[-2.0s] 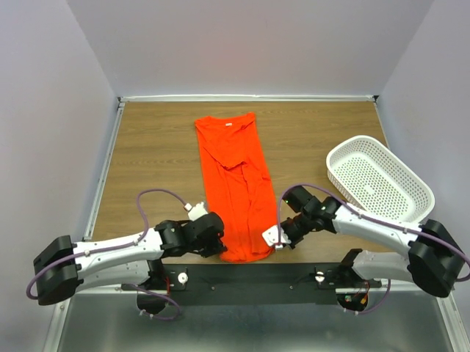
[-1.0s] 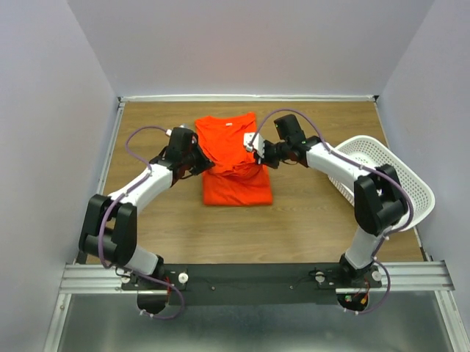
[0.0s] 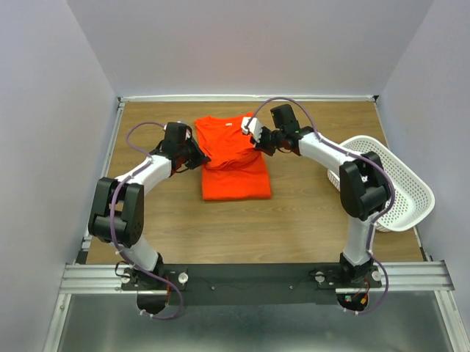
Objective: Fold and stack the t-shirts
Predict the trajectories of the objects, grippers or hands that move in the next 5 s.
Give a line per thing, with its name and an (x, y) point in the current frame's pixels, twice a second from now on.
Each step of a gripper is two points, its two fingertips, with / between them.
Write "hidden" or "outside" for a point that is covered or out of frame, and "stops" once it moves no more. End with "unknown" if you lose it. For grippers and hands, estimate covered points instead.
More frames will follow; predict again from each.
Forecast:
robot's left gripper: (209, 159)/(209, 159) (201, 159)/(207, 155) (195, 140)/(197, 139) (206, 172)/(206, 172) (209, 168)/(209, 168) (212, 147)/(212, 147) (206, 146)/(206, 146) (216, 179)/(216, 179) (219, 161)/(219, 161) (211, 148)/(211, 148) (189, 127)/(199, 125)
robot's right gripper: (254, 149)/(254, 149) (251, 149)/(254, 141) (251, 150)/(252, 144) (251, 174)/(251, 174) (250, 181)/(250, 181) (251, 181)/(251, 181) (251, 181)/(251, 181) (252, 181)/(252, 181) (252, 181)/(252, 181) (253, 180)/(253, 180) (267, 194)/(263, 173)

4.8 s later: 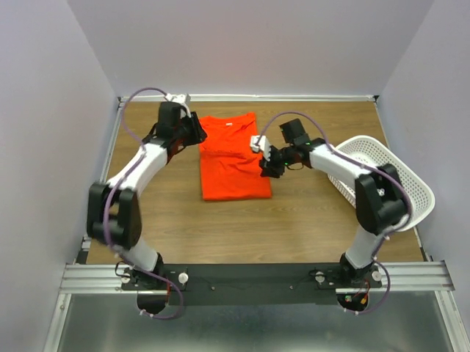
orange t-shirt: (233, 158) (233, 158) (233, 158) (233, 158) (233, 158) (233, 158) (236, 169) (239, 172) (239, 151) (231, 139) (230, 138)
robot's left gripper: (198, 136)/(206, 135) (196, 195)/(205, 191) (200, 198)/(208, 193) (205, 200)/(212, 195) (208, 197)/(208, 197) (209, 197)/(209, 197) (213, 201)/(213, 201) (215, 188)/(215, 188) (211, 138)/(211, 138) (202, 116)/(202, 116) (205, 137)/(205, 137)
robot's right gripper: (259, 177)/(260, 169) (265, 209)/(259, 191) (265, 206)/(260, 190) (264, 204)/(260, 188) (266, 202)/(262, 189) (264, 197)/(264, 196) (267, 204)/(267, 204) (265, 186)/(265, 186) (264, 138)/(264, 138) (253, 117)/(253, 117) (257, 136)/(257, 136)

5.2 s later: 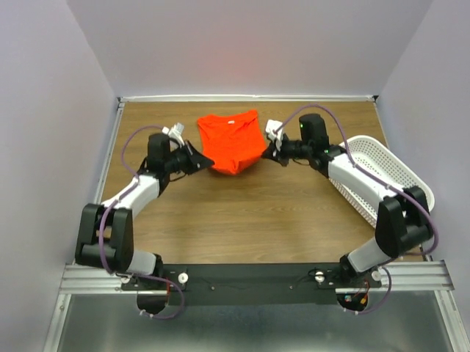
orange t-shirt: (232, 141) (247, 182) (247, 178) (245, 166) (244, 161) (246, 159) (249, 158) (252, 158) stops
robot's left gripper: (213, 161)/(213, 161) (230, 208)/(230, 208) (225, 184)/(225, 184) (224, 142)/(224, 142) (223, 138)/(223, 138) (224, 137)/(224, 137) (224, 135)/(224, 135) (221, 123)/(226, 119) (217, 109)/(217, 109) (242, 134)/(242, 134) (244, 141)/(244, 141)
robot's right gripper: (261, 155)/(261, 155) (283, 210)/(283, 210) (274, 178)/(274, 178) (262, 141)/(262, 141) (266, 137)/(266, 137) (273, 139)/(273, 139) (281, 141)/(281, 141) (284, 145)/(289, 141) (285, 141)/(285, 141) (261, 153)/(261, 153) (275, 149)/(275, 149)

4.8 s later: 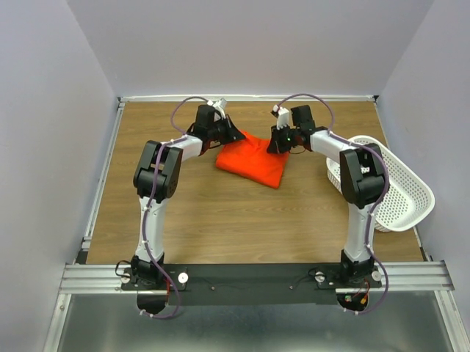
orange t-shirt: (253, 158) (256, 157) (258, 157) (260, 156) (261, 156) (261, 156) (245, 153) (190, 143) (152, 133) (147, 131) (147, 131)
robot's left gripper: (244, 137)/(244, 137) (241, 140)/(241, 140) (234, 136)/(234, 136) (224, 117)/(226, 116) (221, 137)/(237, 136) (229, 146)/(239, 146) (232, 151)/(232, 151) (159, 145)/(159, 145) (117, 129)/(123, 126) (112, 122)/(112, 122) (116, 120)/(116, 120)
robot's right gripper: (267, 151)/(267, 151) (287, 152)/(287, 152) (289, 152)/(290, 152) (284, 141)/(293, 136) (283, 164)/(289, 159) stops

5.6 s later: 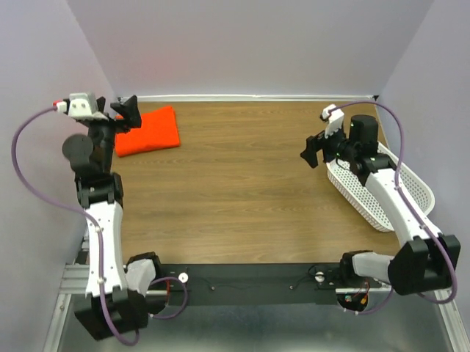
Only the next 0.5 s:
robot's left gripper: (105, 97)/(134, 95) (147, 135)/(174, 142)
robot's right gripper: (302, 154)/(320, 142) (336, 133)/(363, 135)

